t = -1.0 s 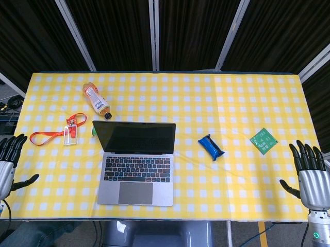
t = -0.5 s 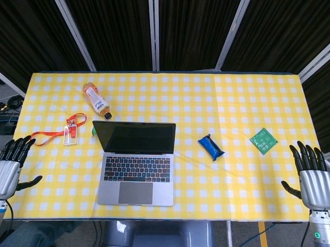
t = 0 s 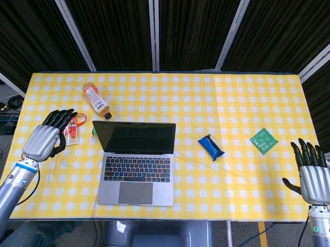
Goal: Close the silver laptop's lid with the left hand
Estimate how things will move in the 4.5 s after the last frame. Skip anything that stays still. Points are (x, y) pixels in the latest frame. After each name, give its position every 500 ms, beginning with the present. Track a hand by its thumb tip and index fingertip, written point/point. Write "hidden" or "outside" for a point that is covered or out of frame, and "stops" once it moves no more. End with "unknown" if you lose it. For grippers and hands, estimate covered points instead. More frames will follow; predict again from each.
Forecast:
silver laptop: (136, 163) (136, 163) (136, 164) (136, 168) (136, 175) (136, 179) stops
left robot hand: (61, 134)/(77, 113) (106, 114)/(122, 104) (112, 119)/(128, 116) (113, 129)/(130, 127) (114, 146)/(132, 146) (118, 167)/(136, 169) (124, 178)/(140, 182) (127, 183)/(142, 189) (125, 180)/(139, 179) (121, 172)/(135, 159)
right robot hand: (283, 179)/(292, 143) (291, 176)/(303, 140) (294, 175)/(307, 139) (294, 175)/(307, 139) (294, 176)/(307, 140) (295, 176)/(309, 140) stops

